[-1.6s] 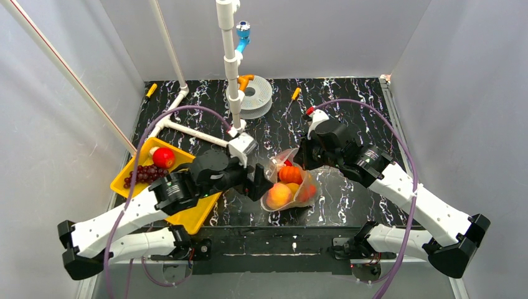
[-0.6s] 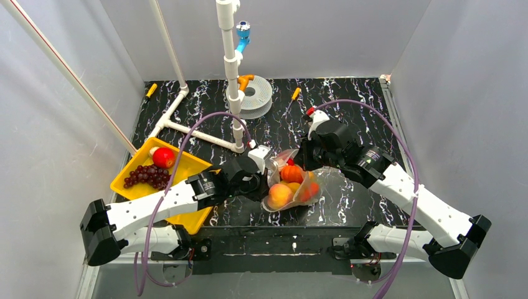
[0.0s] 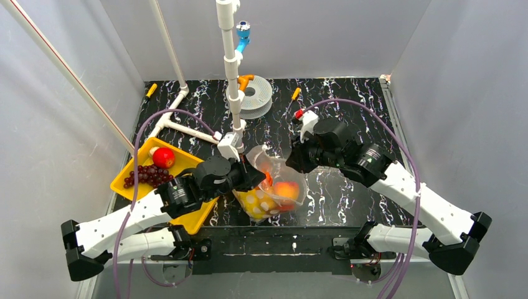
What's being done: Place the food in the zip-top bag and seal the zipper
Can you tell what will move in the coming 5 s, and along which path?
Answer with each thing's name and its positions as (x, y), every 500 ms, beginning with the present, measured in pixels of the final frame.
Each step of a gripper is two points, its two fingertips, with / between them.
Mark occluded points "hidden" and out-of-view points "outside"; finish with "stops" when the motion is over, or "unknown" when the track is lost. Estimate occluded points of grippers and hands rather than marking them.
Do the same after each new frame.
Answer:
clear polka-dot zip-top bag: (271, 187) (269, 188) (268, 186) (272, 180) (277, 177) (272, 176) stops
peach: (285, 192) (284, 190) (283, 187) (277, 180) (262, 173) (259, 168) (258, 168) (257, 168) (257, 169) (257, 171) (258, 173)
small orange-red pumpkin: (264, 178) (264, 179) (263, 179) (268, 174) (280, 169) (276, 167) stops
yellow-orange fruit: (265, 196) (264, 196) (265, 195) (270, 191) (278, 186) stops
robot's left gripper: (265, 174)/(265, 174) (259, 176)/(260, 176) (258, 176)/(259, 176) (267, 173)/(268, 173) (262, 178)/(262, 178) (259, 178)/(260, 178) (259, 176)/(260, 175) (259, 175)/(259, 175) (257, 172)/(258, 171) (251, 172)/(259, 170) (222, 157)/(241, 175)
robot's right gripper: (286, 161)/(288, 160) (293, 163)/(301, 159) (297, 188)/(300, 188) (292, 154)/(292, 154) (290, 161)/(290, 161) (277, 183)/(279, 180) (276, 197)/(284, 181) (283, 195)/(290, 183) (285, 195)/(292, 182) (291, 183)/(291, 183) (296, 181)/(296, 181)

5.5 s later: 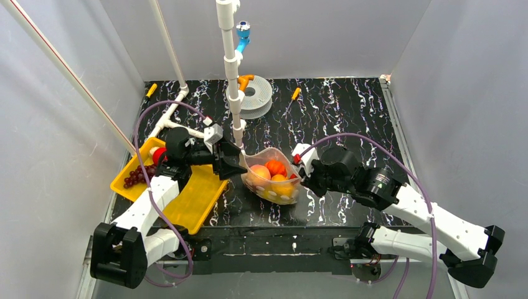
peach: (259, 175) (260, 177) (261, 178) (262, 181) (263, 183) stops
robot's left gripper: (246, 154)/(248, 169) (246, 159)/(246, 162) (244, 160)/(244, 161) (244, 161)/(245, 165) (246, 163)/(246, 167) (250, 169)/(250, 170) stops
robot's right gripper: (301, 181)/(301, 181) (301, 180)/(301, 180) (300, 181)/(306, 171) (301, 176)/(301, 176) (301, 176)/(301, 176) (301, 175)/(301, 175) (296, 172)/(306, 157) (247, 167)/(255, 149) (238, 161)/(242, 154) (238, 161)/(242, 154) (240, 163)/(241, 161)

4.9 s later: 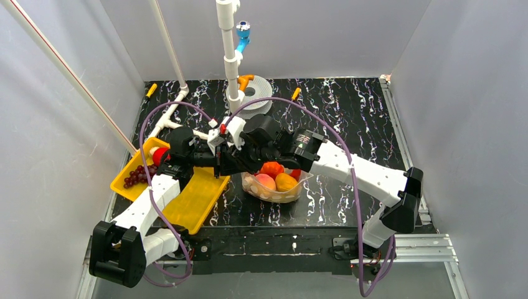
yellow-orange fruit: (285, 183) (285, 183) (286, 184) (287, 185) (289, 185) (289, 185) (291, 188) (288, 192) (283, 191) stops
robot's left gripper: (249, 168)/(249, 169) (248, 168)/(248, 169) (249, 169)/(249, 169) (250, 165)/(249, 167) (257, 169)/(256, 179) (257, 170)/(257, 171) (252, 164)/(253, 164) (247, 158)/(247, 159) (245, 157)/(245, 157) (248, 157)/(248, 158) (249, 158)/(249, 158)
robot's right gripper: (238, 165)/(241, 160) (241, 161)/(242, 160) (250, 164)/(250, 162) (256, 164)/(256, 163) (255, 167)/(256, 165) (257, 168)/(257, 166) (280, 168)/(280, 167) (302, 178)/(303, 177) (310, 184)/(311, 183) (295, 189)/(307, 173) (272, 176)/(280, 167)

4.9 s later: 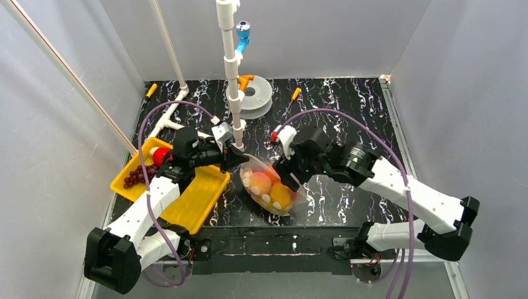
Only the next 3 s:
clear polka-dot zip-top bag: (271, 185) (275, 185) (285, 172) (300, 164) (307, 169) stops
peach: (260, 183) (261, 183) (266, 169) (285, 153) (301, 153) stops
small orange-red pumpkin: (273, 174) (273, 174) (286, 164) (306, 168) (320, 176) stops
yellow-orange fruit: (281, 195) (283, 193) (281, 184) (289, 173) stops
robot's left gripper: (249, 157)/(249, 158) (249, 157)/(249, 158) (237, 139)/(250, 159) (225, 134)/(244, 151) (217, 133)/(238, 148) (197, 129)/(223, 140) (148, 128)/(182, 132)
robot's right gripper: (282, 181)/(294, 165) (274, 171)/(274, 170) (300, 155)/(300, 155) (325, 153)/(325, 153) (328, 160)/(349, 163) (346, 148)/(371, 151) (372, 147)/(400, 152)

